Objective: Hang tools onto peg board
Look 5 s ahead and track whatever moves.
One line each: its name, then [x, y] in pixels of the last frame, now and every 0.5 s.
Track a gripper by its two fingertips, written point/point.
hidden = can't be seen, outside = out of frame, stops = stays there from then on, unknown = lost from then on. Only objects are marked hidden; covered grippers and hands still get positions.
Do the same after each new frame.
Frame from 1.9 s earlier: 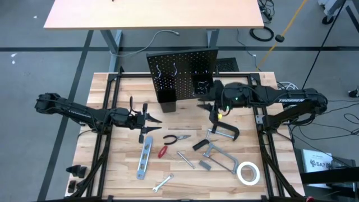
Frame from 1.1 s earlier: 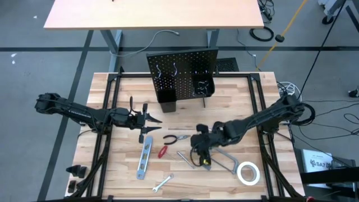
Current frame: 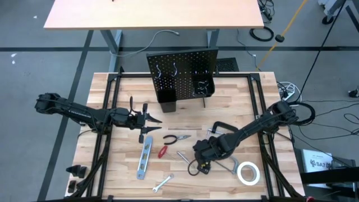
small gray block: hidden hidden hidden hidden hidden [194, 125] [199, 82] [201, 74] hidden [200, 85] [200, 85]
robot's right gripper: [201, 163]/[205, 154] [203, 169]/[207, 160] [204, 168]/[208, 161] [206, 165]/[208, 161] [198, 164]/[199, 160] [195, 128]/[197, 124] [199, 85]/[202, 82] [199, 76]/[203, 73] [197, 79]/[203, 73] [194, 91]/[200, 84] [199, 116]/[204, 108]

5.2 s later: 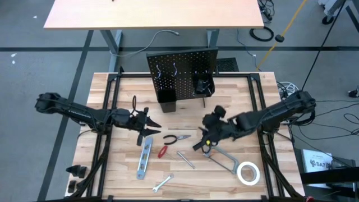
thin silver metal rod: [186, 160] [186, 160] [186, 160] [186, 160] [186, 160] [186, 160] hidden hidden [177, 133] [161, 115] [153, 103]
robot's left gripper: [161, 128]/[161, 132] [165, 145]/[163, 150] [174, 155]/[172, 159] [183, 154]/[180, 158] [186, 157]/[184, 161] [184, 159]/[182, 161] [182, 158]/[182, 158] [180, 147]/[180, 147] [177, 136]/[177, 136] [162, 115]/[162, 116] [152, 102]/[152, 103]
robot's right gripper: [199, 127]/[203, 119] [197, 138]/[199, 130] [196, 140]/[199, 132] [197, 140]/[199, 132] stops

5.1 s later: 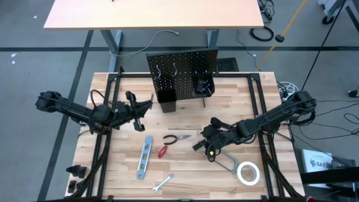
thin silver metal rod: [152, 101] [155, 98] [159, 91] [166, 92] [166, 90] [166, 89] [167, 91] [169, 94] [171, 97] stops
robot's left gripper: [152, 103]/[152, 103] [152, 103]/[152, 103] [159, 93]/[159, 93] [166, 93]/[166, 93] [166, 91]/[166, 92] [165, 90]/[166, 91] [164, 88]/[166, 92] [164, 90]/[166, 94] [160, 111]/[162, 116] [155, 116]/[156, 122] [154, 126]/[155, 131]

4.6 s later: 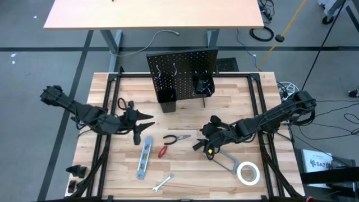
robot's left gripper: [154, 117]/[155, 123] [154, 129]/[156, 134] [156, 138]/[157, 143] [154, 146]/[157, 150] [147, 148]/[150, 151] [141, 150]/[146, 155] [143, 149]/[151, 154] [143, 146]/[152, 149] [142, 142]/[151, 144] [142, 144]/[151, 147] [145, 144]/[150, 147]
robot's right gripper: [197, 139]/[200, 131] [197, 139]/[200, 131] [198, 142]/[200, 134] [198, 144]/[201, 136] [197, 149]/[199, 141] stops

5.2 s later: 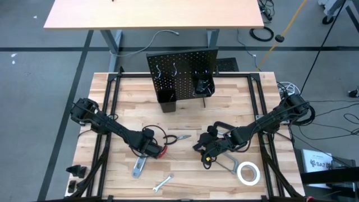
light blue spirit level: [143, 157] [151, 147] [158, 121] [160, 95] [162, 84] [167, 84] [170, 89] [171, 91] stops
robot's left gripper: [145, 143]/[151, 146] [155, 134]/[160, 138] [158, 108]/[163, 113] [158, 83]/[164, 87] [162, 73]/[168, 77] [168, 73]/[174, 78] [165, 72]/[174, 78] [164, 72]/[174, 79] [168, 90]/[176, 99] [146, 91]/[155, 97] [142, 92]/[147, 96]

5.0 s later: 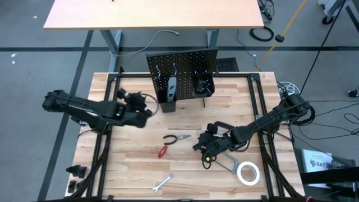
robot's left gripper: [141, 92]/[146, 96] [153, 97]/[154, 99] [155, 87]/[155, 87] [157, 87]/[157, 87] [156, 84]/[156, 84] [156, 86]/[156, 86] [156, 106]/[156, 106] [160, 135]/[160, 135] [162, 149]/[162, 149] [165, 155]/[165, 157] [169, 157]/[168, 162]

